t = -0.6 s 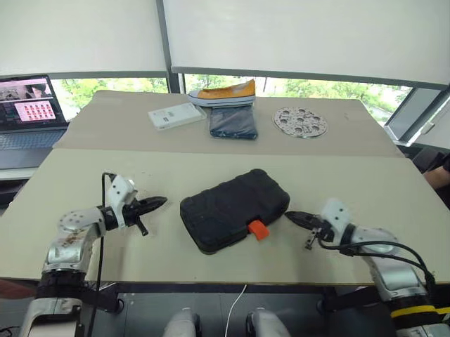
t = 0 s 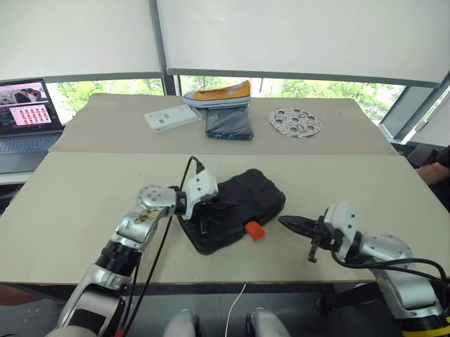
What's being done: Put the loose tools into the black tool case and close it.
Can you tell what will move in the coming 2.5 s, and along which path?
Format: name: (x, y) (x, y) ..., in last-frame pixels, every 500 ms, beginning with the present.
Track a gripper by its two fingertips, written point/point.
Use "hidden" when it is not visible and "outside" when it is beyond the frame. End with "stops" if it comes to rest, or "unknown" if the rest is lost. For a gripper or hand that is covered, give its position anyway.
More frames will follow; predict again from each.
left gripper: (238, 204)/(237, 202) (233, 206)/(232, 203) (231, 205)/(231, 203) (229, 205)/(229, 203) (230, 204)/(229, 202) (230, 202)/(226, 194)
right gripper: (278, 219)/(279, 218) (258, 237)/(259, 235) (247, 239)/(248, 237) (239, 238)/(240, 237) (248, 226)/(250, 225) (262, 235)/(263, 233)

